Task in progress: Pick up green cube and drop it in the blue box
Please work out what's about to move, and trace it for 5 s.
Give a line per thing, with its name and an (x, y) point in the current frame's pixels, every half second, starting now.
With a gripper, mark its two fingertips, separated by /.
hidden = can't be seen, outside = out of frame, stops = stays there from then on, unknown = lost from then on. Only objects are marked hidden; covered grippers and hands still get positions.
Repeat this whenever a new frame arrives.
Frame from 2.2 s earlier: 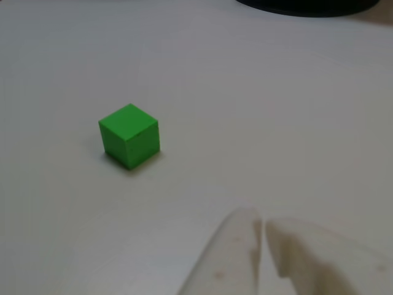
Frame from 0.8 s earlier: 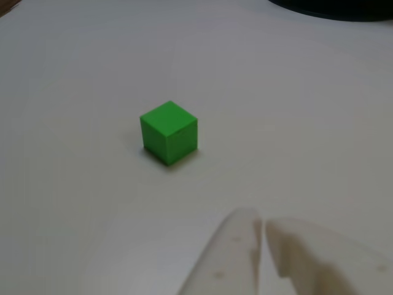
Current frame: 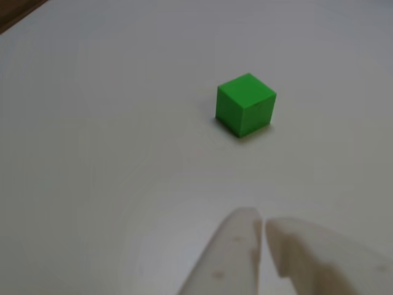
green cube: (245, 104) (239, 138) (235, 192) (228, 205) (215, 195) (203, 185) (239, 190) (281, 193) (293, 179) (294, 189) (289, 229)
white robot gripper: (253, 211)/(271, 221) (253, 211)/(271, 221) (253, 211)/(271, 221) (253, 211)/(271, 221) (253, 211)/(271, 221) (253, 211)/(271, 221) (253, 211)/(271, 221) (253, 211)/(271, 221) (253, 211)/(284, 219) (253, 211)/(337, 211) (253, 211)/(350, 210)

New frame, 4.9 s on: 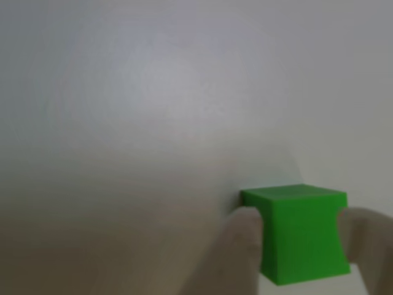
green cube: (297, 232) (256, 218) (292, 175) (293, 174) (290, 172) (295, 214) (317, 223) (339, 231) (343, 230) (338, 232) (334, 234)
white robot gripper: (253, 211)/(342, 211) (253, 211)/(381, 209) (253, 211)/(392, 211) (253, 211)/(392, 211) (253, 211)/(392, 211) (253, 211)/(392, 211) (253, 211)/(392, 211) (253, 211)/(392, 211) (253, 211)/(392, 211) (253, 211)/(391, 210) (253, 211)/(388, 209)

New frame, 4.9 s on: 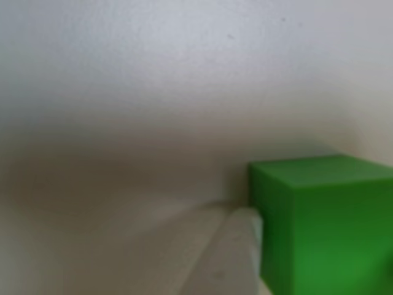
white robot gripper: (253, 211)/(390, 209) (253, 211)/(382, 209) (253, 211)/(373, 209) stops

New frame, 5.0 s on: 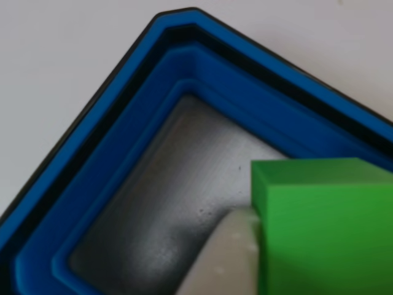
green cube: (330, 238) (330, 238) (330, 238) (330, 238) (330, 238) (319, 233) (264, 204) (227, 186) (219, 179) (218, 145) (240, 107)
white robot gripper: (253, 211)/(372, 209) (253, 211)/(372, 209) (253, 211)/(372, 209) (253, 211)/(372, 209) (253, 211)/(372, 209) (253, 211)/(374, 209) (253, 211)/(386, 210) (253, 211)/(392, 211) (253, 211)/(382, 211) (253, 211)/(326, 214) (253, 211)/(303, 215)

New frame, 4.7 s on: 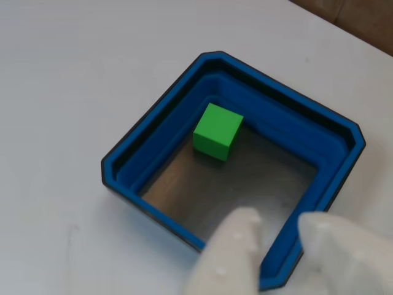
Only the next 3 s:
green cube: (217, 132) (255, 91) (293, 51) (330, 11) hidden hidden hidden

